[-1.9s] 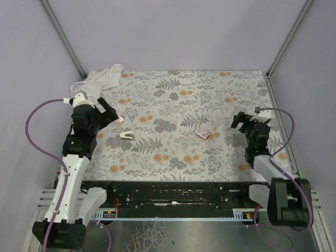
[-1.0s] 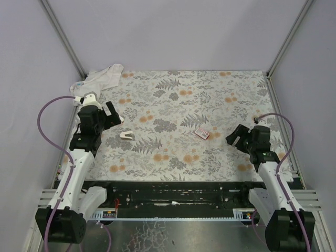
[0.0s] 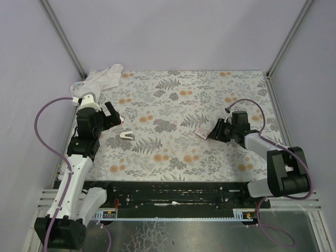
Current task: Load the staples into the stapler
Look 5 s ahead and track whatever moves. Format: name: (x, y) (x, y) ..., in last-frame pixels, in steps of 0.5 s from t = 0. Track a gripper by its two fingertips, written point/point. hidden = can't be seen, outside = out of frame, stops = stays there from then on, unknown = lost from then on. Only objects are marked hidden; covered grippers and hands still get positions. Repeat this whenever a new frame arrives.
red and white staple box: (202, 133) (201, 132) (198, 129) (190, 130) (190, 130) (190, 130) (190, 130) hidden hidden (191, 146) (191, 147)
robot's left gripper: (99, 119)/(118, 113) (100, 119)/(118, 113) (100, 120)/(119, 114) (100, 120)/(118, 114) (125, 122)/(142, 121) (173, 122)/(185, 129) (181, 128)/(190, 137) (183, 126)/(192, 137) (188, 130)/(192, 137) (184, 144)/(187, 151) (183, 146)/(187, 153)
robot's right gripper: (208, 136)/(212, 137) (205, 136)/(208, 137) (201, 128)/(205, 128) (192, 127)/(197, 127) (202, 111)/(218, 108) (206, 123)/(222, 122) (208, 129)/(224, 129) (208, 131)/(224, 130) (210, 131)/(226, 130) (208, 138)/(222, 140) (200, 146)/(207, 147)

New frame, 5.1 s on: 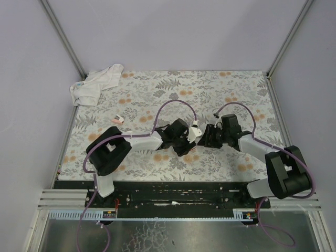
robot's left gripper: (183, 146)/(187, 153) (183, 146)/(187, 152) (184, 146)/(187, 152) (184, 146)/(187, 152) (184, 146)/(187, 152) (184, 146)/(187, 152) (184, 146)/(187, 151) (181, 138)/(190, 149) (175, 149)/(182, 149) (179, 150)/(186, 149) (181, 141)/(192, 149)
robot's right gripper: (198, 144)/(204, 145) (194, 140)/(198, 141) (193, 143)/(196, 144) (193, 143)/(195, 143) (193, 144)/(194, 145) (191, 145)/(194, 146) (194, 145)/(195, 145) (196, 147)/(196, 147) (197, 147)/(197, 147) (197, 147)/(198, 147) (200, 140)/(209, 141)

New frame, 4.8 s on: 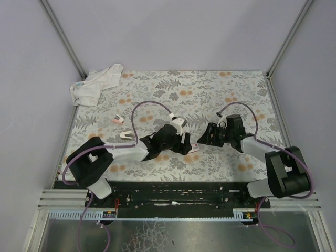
red and white staple box: (192, 149) (192, 149) (192, 149) (192, 150) (191, 147) (190, 145) (190, 145) (190, 146) (197, 139) (200, 139) (199, 142)
robot's left gripper: (179, 142)/(191, 147) (183, 143)/(192, 152) (186, 146)/(191, 152) (185, 150)/(189, 154) (186, 147)/(190, 147) (190, 143)/(193, 141) (190, 143)/(193, 141) (188, 147)/(194, 141) (170, 142)/(177, 136) (156, 140)/(165, 136) (153, 141)/(162, 137)
robot's right gripper: (198, 141)/(206, 143) (202, 141)/(211, 143) (203, 141)/(212, 143) (201, 138)/(210, 140) (196, 138)/(204, 142) (190, 136)/(195, 141) (189, 138)/(190, 140) (189, 139)/(190, 140) (194, 133)/(196, 134) (201, 135)/(204, 134) (196, 142)/(203, 138)

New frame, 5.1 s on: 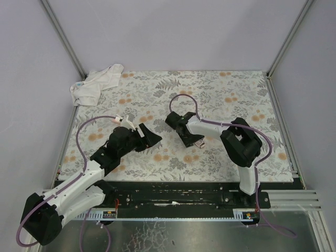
robot's left gripper: (152, 141)/(161, 137) (157, 138)/(166, 137) (195, 129)/(204, 132) (208, 136)/(215, 140) (194, 140)/(202, 144) (187, 144)/(196, 150) (187, 145)/(194, 153) stops
robot's right gripper: (193, 144)/(202, 139) (190, 142)/(203, 137) (211, 144)/(222, 146) (216, 148)/(228, 151) (211, 147)/(222, 150) (204, 148)/(211, 150) (200, 144)/(204, 145) (198, 142)/(202, 144) (197, 143)/(200, 144) (198, 143)/(198, 143) (205, 138)/(205, 138)

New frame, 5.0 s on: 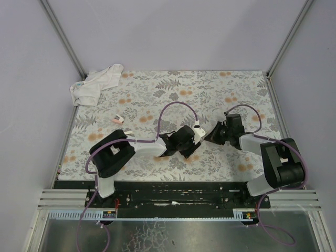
small white stapler: (127, 135) (127, 135) (127, 135) (127, 135) (127, 135) (131, 135) (140, 138) (142, 139) (142, 139) (143, 140) (145, 141)
robot's left gripper: (187, 146)/(191, 151) (183, 142)/(193, 153) (143, 122)/(160, 119) (116, 134)/(128, 127) (119, 133)/(130, 127) (124, 131)/(133, 126) (134, 138)/(143, 135) (135, 132)/(144, 129) (141, 132)/(149, 132) (141, 134)/(148, 134) (140, 134)/(145, 134)
robot's right gripper: (205, 138)/(205, 138) (207, 137)/(213, 141) (211, 127)/(225, 131) (208, 131)/(222, 134) (208, 131)/(221, 134) (207, 132)/(220, 135) (207, 133)/(220, 136) stops

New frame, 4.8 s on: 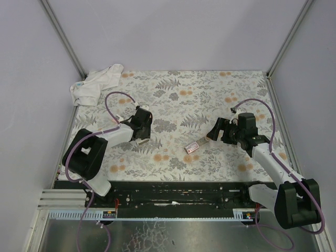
small white stapler: (143, 141) (148, 141) (153, 142) (162, 145) (170, 148) (172, 147) (172, 146) (172, 137) (173, 128) (172, 128) (176, 129)
robot's left gripper: (140, 134)/(146, 134) (141, 134)/(144, 134) (152, 130)/(155, 131) (167, 134)/(169, 135) (172, 135)/(174, 136) (169, 132)/(172, 132) (161, 137)/(162, 137) (145, 136)/(157, 130) (141, 140)/(153, 134) (140, 141)/(152, 136) (139, 141)/(151, 136)
robot's right gripper: (208, 135)/(221, 138) (207, 136)/(220, 138) (191, 145)/(201, 144) (172, 146)/(180, 143) (173, 144)/(175, 143) (177, 143)/(179, 141) (179, 143)/(182, 141) (184, 140)/(186, 138) (178, 128)/(182, 126) (175, 129)/(179, 128) (178, 137)/(185, 135)

